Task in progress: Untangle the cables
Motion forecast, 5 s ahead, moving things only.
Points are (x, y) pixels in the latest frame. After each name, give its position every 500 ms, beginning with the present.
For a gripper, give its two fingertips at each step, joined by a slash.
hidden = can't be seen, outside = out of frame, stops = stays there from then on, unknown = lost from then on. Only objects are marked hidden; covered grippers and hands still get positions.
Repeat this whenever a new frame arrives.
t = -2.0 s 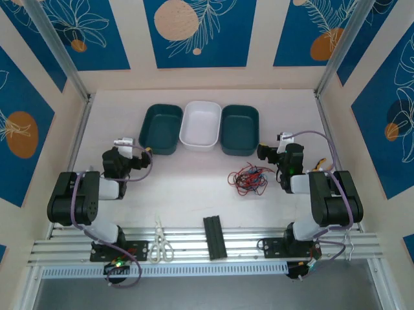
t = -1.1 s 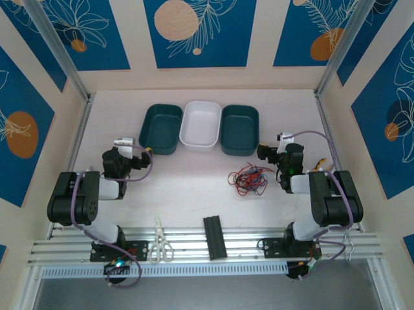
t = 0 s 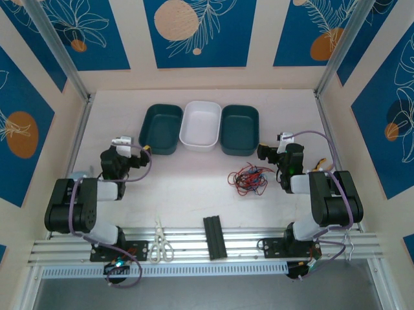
tangled cable bundle: (251, 180) (251, 180) (251, 180) (247, 180) (244, 180) (234, 180) (216, 180) (206, 181) stops
red cable: (248, 180) (248, 180) (248, 180) (244, 179) (240, 179) (231, 179) (213, 179) (202, 179) stops
red cable: (249, 180) (249, 180) (249, 180) (245, 180) (242, 180) (232, 180) (214, 181) (204, 181) stops
red cable: (251, 180) (251, 180) (251, 180) (247, 180) (244, 180) (234, 180) (216, 181) (206, 181) stops
black cable: (252, 180) (252, 180) (252, 180) (249, 180) (245, 180) (235, 180) (217, 180) (206, 181) stops
robot's left gripper: (125, 144)/(146, 147) (115, 140)/(138, 141) (156, 147)/(176, 153) (179, 164)/(198, 174) (183, 162)/(202, 172) (178, 162)/(198, 170) (170, 162)/(189, 166) (175, 168)/(190, 171) (187, 170)/(199, 174) (194, 170)/(203, 173) (198, 171)/(205, 174)
robot's right gripper: (264, 145)/(285, 145) (272, 134)/(294, 138) (269, 153)/(291, 161) (255, 177)/(276, 184) (256, 179)/(272, 189) (239, 179)/(241, 180) (213, 177)/(215, 178) (208, 172)/(221, 175) (218, 167)/(227, 171) (216, 174)/(223, 176) (220, 177)/(221, 177)

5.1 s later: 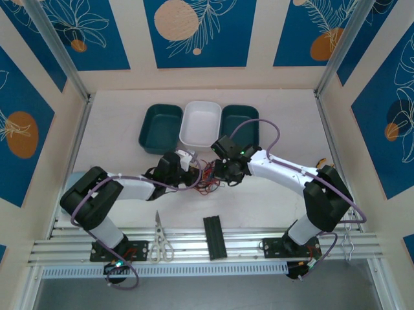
tangled cable bundle: (206, 180) (209, 176) (208, 176) (208, 176) (208, 176) (206, 174) (205, 171) (206, 168) (204, 165) (199, 162) (201, 165)
red cable: (206, 178) (209, 175) (210, 174) (210, 174) (209, 173) (207, 168) (205, 163) (205, 157) (203, 152) (197, 149) (200, 149)
red cable: (206, 180) (208, 178) (207, 178) (207, 178) (207, 177) (205, 175) (205, 172) (206, 169) (203, 165) (198, 162) (201, 165)
red cable: (207, 180) (210, 178) (209, 178) (209, 178) (209, 177) (207, 175) (207, 172) (207, 169) (205, 166) stops
black cable: (207, 180) (210, 177) (208, 176) (208, 176) (208, 176) (207, 174) (206, 171) (206, 169) (204, 166) (199, 163) (201, 165)
robot's left gripper: (201, 171)/(203, 172) (193, 167)/(193, 167) (185, 168)/(186, 168) (186, 169)/(187, 169) (186, 169)/(187, 169) (176, 156)/(195, 162) (178, 158)/(197, 162) (175, 162)/(195, 163) (173, 162)/(191, 164) (170, 154)/(187, 162) (186, 155)/(201, 169)
robot's right gripper: (221, 177)/(221, 177) (228, 169)/(228, 169) (228, 164)/(233, 165) (230, 167)/(237, 167) (230, 168)/(230, 168) (219, 155)/(219, 155) (206, 147)/(206, 147) (203, 138)/(203, 138) (203, 128)/(203, 128) stops

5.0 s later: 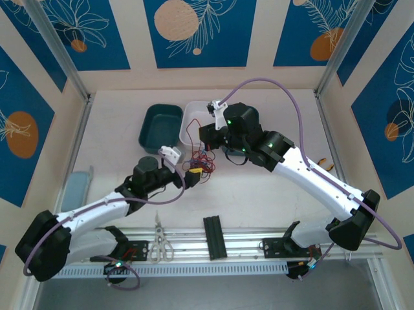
tangled cable bundle: (201, 165) (199, 165) (196, 172) (194, 178) stops
red cable: (200, 149) (198, 150) (213, 138) (227, 126) (238, 117) (246, 111) (244, 118) (237, 126) (236, 130) (235, 134) (237, 134)
red cable: (201, 165) (199, 166) (194, 173) (189, 181) stops
red cable: (202, 166) (201, 167) (199, 172) (197, 178) stops
black cable: (201, 165) (199, 166) (197, 172) (196, 177) stops
robot's left gripper: (186, 156)/(201, 169) (193, 159)/(194, 160) (182, 167)/(182, 167) (169, 171)/(170, 171) (166, 174)/(167, 174) (166, 172)/(167, 172) (167, 171)/(167, 171) stops
robot's right gripper: (201, 130)/(201, 130) (200, 131)/(200, 131) (219, 124)/(219, 124) (246, 114)/(246, 114) (269, 95)/(269, 95) (264, 90)/(264, 90) (261, 97)/(261, 97) (250, 110)/(250, 110) (247, 124)/(247, 124) (242, 124)/(245, 124) (240, 118)/(253, 119)

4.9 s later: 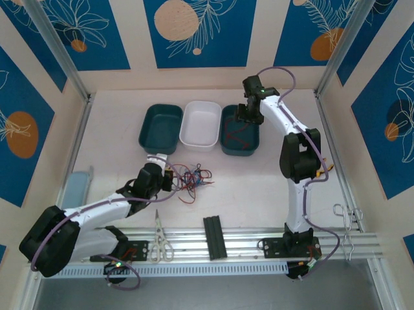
red cable: (186, 182) (187, 185) (187, 186) (187, 186) (187, 186) (190, 182) (190, 169) (190, 150) (195, 129) (203, 107) (219, 95)
robot's left gripper: (168, 171)/(169, 171) (165, 170)/(172, 171) (166, 170)/(173, 171) (168, 170)/(175, 171) (168, 170)/(175, 171) (161, 165)/(177, 167) (159, 164)/(179, 166) (162, 166)/(182, 168) stops
robot's right gripper: (240, 120)/(252, 121) (223, 124)/(235, 123) (192, 160)/(202, 157) (182, 174)/(191, 170) (184, 177)/(188, 176) (190, 164)/(191, 164) (187, 144)/(187, 144) (189, 125)/(189, 125) (194, 104)/(194, 104) (206, 68)/(206, 68) (236, 54)/(236, 54)

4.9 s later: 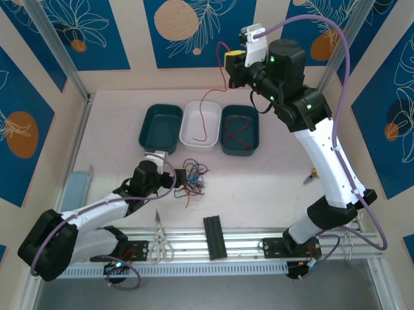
red cable: (212, 94) (246, 96) (248, 113) (244, 121) (240, 123) (237, 126) (237, 129) stops
robot's right gripper: (228, 55)/(228, 55) (250, 59)/(250, 59) (255, 85)/(255, 85) (241, 97)/(241, 97) (225, 101)/(225, 101) (231, 118)/(231, 118) (238, 128)/(238, 128) (234, 138)/(235, 139) (231, 138)/(239, 139) (229, 124)/(243, 125) (212, 149)/(222, 150)

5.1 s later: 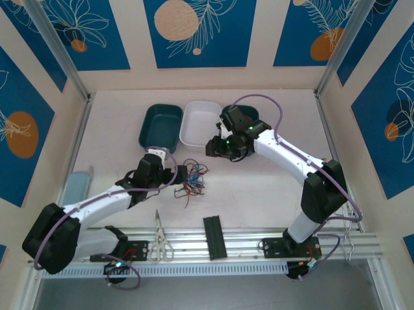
tangled cable bundle: (192, 179) (192, 179) (191, 179) (191, 180) (185, 178) (177, 175) (173, 175) stops
red cable: (194, 183) (194, 183) (193, 183) (193, 183) (188, 181) (184, 173) (193, 163) (215, 137) (217, 139) (212, 138) (208, 139)
black cable: (191, 178) (191, 178) (190, 179) (190, 179) (185, 179) (180, 175) (183, 171) (191, 163) (190, 165) stops
robot's left gripper: (164, 169)/(184, 169) (173, 177)/(189, 177) (182, 175)/(183, 175) (179, 174)/(180, 173) (176, 174)/(176, 173) (162, 177)/(162, 177) (156, 179)/(157, 179) (153, 178)/(154, 178) (147, 175)/(158, 172) (164, 158)/(177, 161) (192, 157)/(204, 163)
robot's right gripper: (209, 154)/(219, 155) (202, 171)/(212, 171) (192, 185)/(201, 183) (186, 194)/(194, 191) (192, 191)/(192, 191) (198, 173)/(198, 173) (214, 149)/(214, 149) (229, 132)/(229, 132) (228, 130)/(228, 130) (223, 128)/(223, 128) (217, 127)/(217, 127)

